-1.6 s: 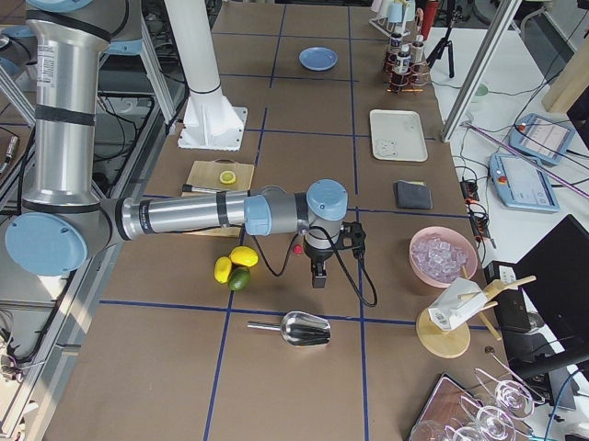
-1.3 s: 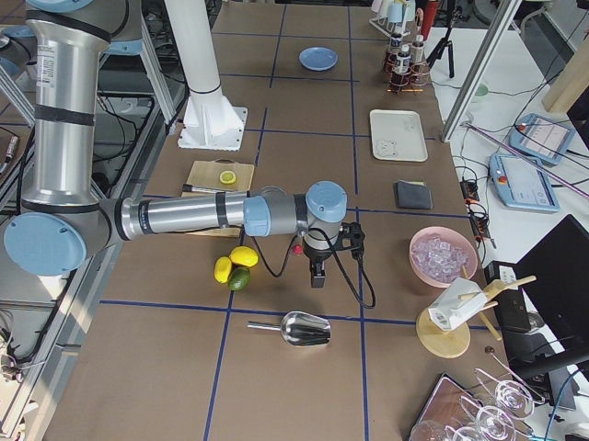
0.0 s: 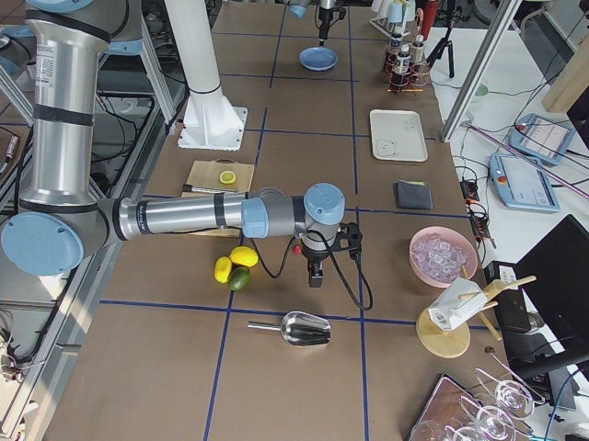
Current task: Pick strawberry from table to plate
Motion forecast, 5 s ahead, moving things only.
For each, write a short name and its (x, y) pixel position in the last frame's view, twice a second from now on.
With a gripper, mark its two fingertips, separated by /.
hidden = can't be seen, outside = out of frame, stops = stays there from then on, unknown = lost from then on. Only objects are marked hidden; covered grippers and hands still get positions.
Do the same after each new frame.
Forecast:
blue plate: (318, 59) (320, 59) (321, 60) (321, 64) (314, 97) (307, 122) (308, 126) stops
left gripper: (315, 287)/(315, 277) (315, 285)/(315, 275) (315, 283)/(315, 274) (315, 282)/(315, 273) (314, 282)/(314, 273) (314, 282)/(314, 273) (313, 279)/(313, 270) (311, 270)/(311, 261) (306, 269)/(306, 260) (301, 268)/(301, 259) (299, 265)/(299, 257)
right gripper: (321, 48)/(321, 44) (322, 49)/(322, 46) (324, 50)/(324, 47) (324, 55)/(324, 52) (314, 87)/(314, 84) (306, 111)/(306, 108) (306, 114)/(306, 110) (307, 113)/(307, 107) (307, 111)/(307, 105) stops

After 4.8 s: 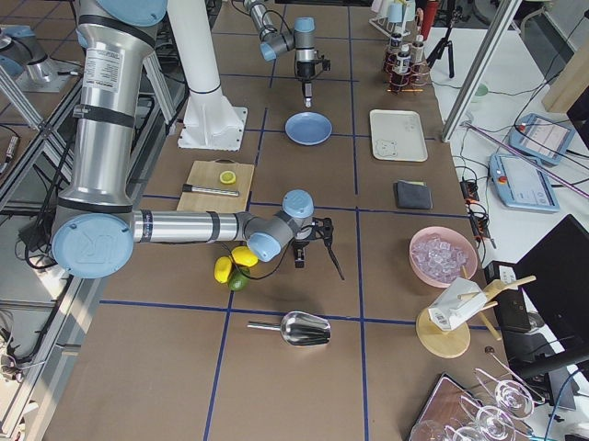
left gripper: (299, 267)/(299, 258) (299, 263)/(299, 255) (298, 258)/(298, 253) (305, 214)/(305, 209) (310, 175)/(311, 170) (308, 154)/(309, 150) (305, 132)/(307, 129) (304, 132)/(306, 127) (303, 151)/(305, 145) (302, 175)/(304, 168) (302, 206)/(303, 198)
right gripper: (308, 107)/(308, 102) (308, 107)/(308, 101) (307, 106)/(307, 100) (308, 100)/(307, 95) (310, 93)/(309, 89) (314, 85)/(313, 80) (319, 76)/(318, 71) (319, 75)/(318, 71) (319, 68)/(321, 63) (319, 60)/(324, 53) (319, 55)/(326, 48)

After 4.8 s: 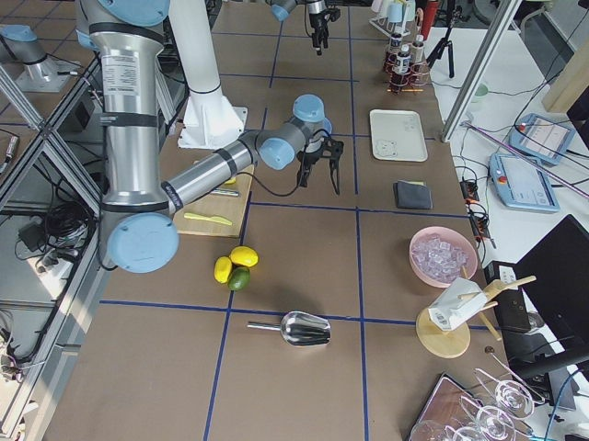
left gripper: (302, 186)/(303, 179) (303, 227)/(303, 218) (304, 267)/(304, 258) (306, 302)/(305, 292) (310, 303)/(308, 293) (314, 304)/(311, 294) (316, 304)/(313, 293) (314, 301)/(311, 291) stops

